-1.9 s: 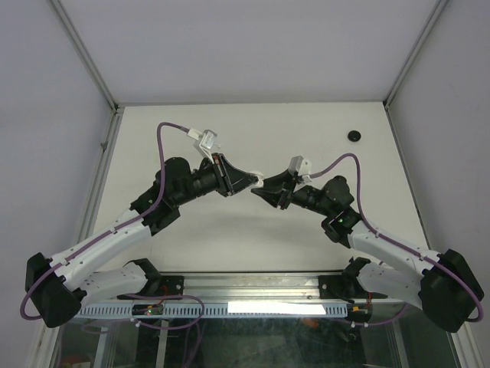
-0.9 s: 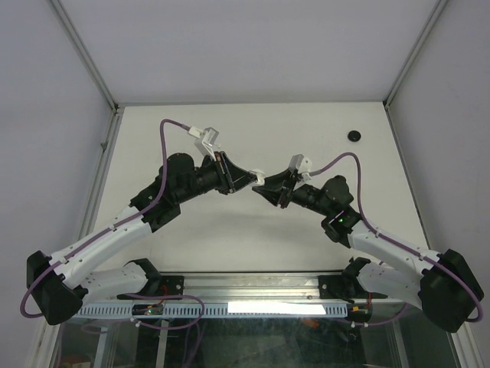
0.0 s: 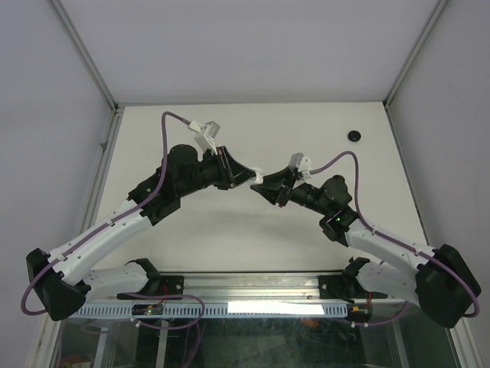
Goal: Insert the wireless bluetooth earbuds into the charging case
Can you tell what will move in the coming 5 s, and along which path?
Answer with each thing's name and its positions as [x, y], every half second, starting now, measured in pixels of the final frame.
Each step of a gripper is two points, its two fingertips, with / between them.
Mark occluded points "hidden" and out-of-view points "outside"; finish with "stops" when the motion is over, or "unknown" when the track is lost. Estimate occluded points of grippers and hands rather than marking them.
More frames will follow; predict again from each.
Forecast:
white round charging case: [256, 176] [254, 177] [253, 178] [252, 179] [251, 181] [250, 182] [250, 182] [252, 179] [265, 180] [269, 180] [269, 180]
robot's left gripper: [252, 172]/[254, 172] [248, 173]/[250, 173] [248, 175]/[252, 175] [248, 173]/[253, 173] [249, 176]/[253, 176] [249, 179]/[254, 181] [248, 180]/[255, 185] [235, 167]/[246, 174] [212, 156]/[229, 158] [214, 144]/[226, 144] [215, 145]/[224, 145]
robot's right gripper: [251, 184]/[253, 179] [249, 185]/[251, 180] [248, 185]/[251, 181] [248, 186]/[250, 182] [247, 188]/[249, 183] [245, 191]/[246, 186] [243, 192]/[245, 187] [248, 188]/[250, 183] [264, 188]/[267, 184] stops

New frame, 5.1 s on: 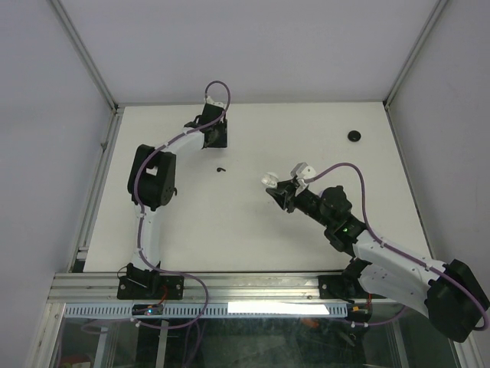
robot's left gripper: [216, 144]/[224, 144] [218, 145]/[223, 145] [220, 150]/[223, 151] [238, 178]/[242, 179] [237, 214]/[241, 216] [230, 212]/[240, 216] [218, 209]/[228, 213] [217, 201]/[228, 203] [224, 206]/[231, 207] [227, 208]/[234, 209] [231, 208]/[236, 209]
robot's right gripper: [267, 188]/[271, 184] [267, 189]/[270, 185] [266, 190]/[270, 186] [271, 190]/[275, 186] [273, 195]/[277, 191] stops

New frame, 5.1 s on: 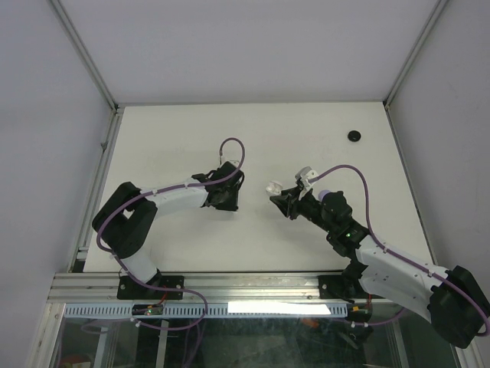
robot's left gripper: [231, 208]/[236, 209] [230, 205]/[233, 206] [231, 176]/[235, 177] [245, 168]/[249, 171] [256, 175]/[259, 179] [261, 177]/[263, 182] [261, 178]/[263, 182] [262, 181]/[264, 185] [262, 183]/[264, 187] [262, 185]/[264, 191] [260, 187]/[264, 196]
robot's right gripper: [271, 197]/[275, 193] [271, 197]/[275, 193] [269, 197]/[272, 194] [264, 196]/[267, 192] [261, 195]/[263, 190] stops

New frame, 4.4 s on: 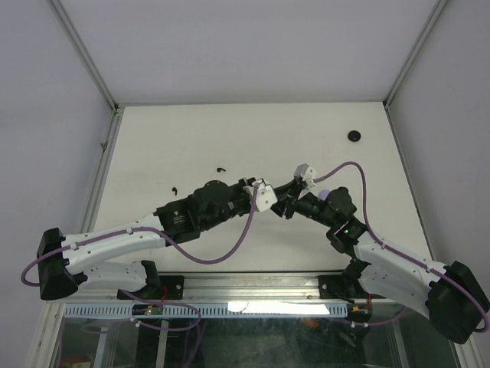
white round charging case: [266, 189] [266, 188] [265, 186] [265, 183] [267, 182] [266, 182] [263, 184] [257, 183] [254, 186] [256, 189] [274, 195]
robot's left gripper: [261, 184]/[264, 190] [260, 187]/[264, 195] [251, 179]/[262, 196] [245, 169]/[266, 185] [244, 172]/[266, 186] [235, 169]/[257, 182] [223, 163]/[245, 174] [241, 165]/[256, 176] [254, 175]/[263, 184] [254, 175]/[260, 186] [215, 156]/[236, 164]
robot's right gripper: [259, 197]/[262, 192] [260, 196]/[262, 191] [260, 194]/[263, 190] [261, 191]/[264, 187] [262, 190]/[265, 186] [262, 190]/[265, 186] [260, 192]/[263, 188] [252, 192]/[255, 188] [248, 193]/[250, 189] [247, 197]/[249, 193] [269, 202]/[273, 200]

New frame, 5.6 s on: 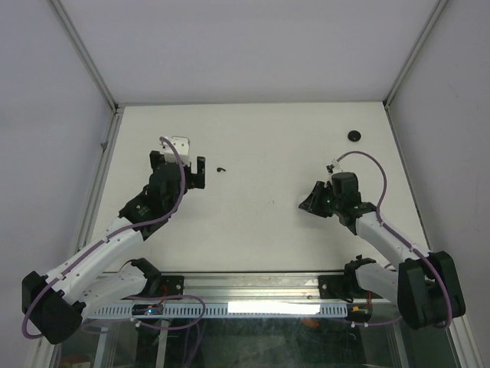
black round charging case: [354, 136] [354, 136] [354, 136] [354, 136] hidden hidden hidden hidden hidden [266, 176] hidden
robot's left gripper: [171, 163]/[200, 166] [166, 164]/[196, 167] [164, 163]/[195, 165] [164, 162]/[194, 165] [166, 165]/[196, 167] [165, 165]/[195, 168] [168, 166]/[197, 169] [177, 169]/[205, 174] [197, 168]/[221, 173] [217, 168]/[235, 173] [238, 181]/[248, 183]
robot's right gripper: [301, 206]/[305, 208] [305, 205]/[310, 208] [308, 192]/[325, 200] [330, 164]/[351, 172] [348, 139]/[366, 148] [350, 134]/[364, 140] [351, 134]/[362, 138] [332, 147]/[344, 149] [298, 153]/[310, 149] [267, 176]/[274, 164] [250, 193]/[254, 178]

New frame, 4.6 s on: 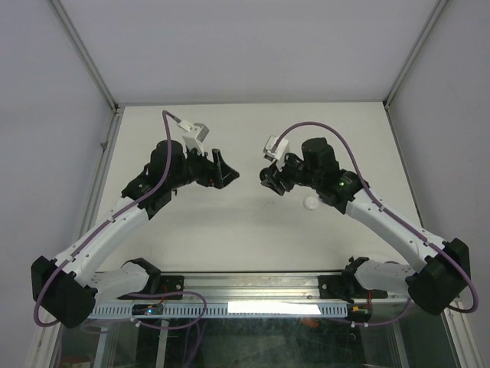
black round charging case: [266, 176] hidden hidden hidden hidden hidden [230, 164] [231, 165] [232, 166] [232, 168] [232, 171]
robot's left gripper: [221, 168]/[238, 173] [241, 183]/[249, 185] [247, 187]/[252, 188] [245, 183]/[248, 184] [244, 184]/[246, 184] [229, 169]/[232, 170] [225, 160]/[228, 162] [227, 160]/[228, 162] [228, 163]/[229, 165] [227, 164]/[227, 167] [228, 166]/[228, 170]
robot's right gripper: [262, 182]/[269, 169] [248, 194]/[252, 179] [243, 196]/[245, 180] [242, 196]/[245, 180] [241, 198]/[245, 174] [245, 191]/[260, 166] [235, 189]/[246, 172] [229, 177]/[233, 167] [226, 176]/[228, 169] stops

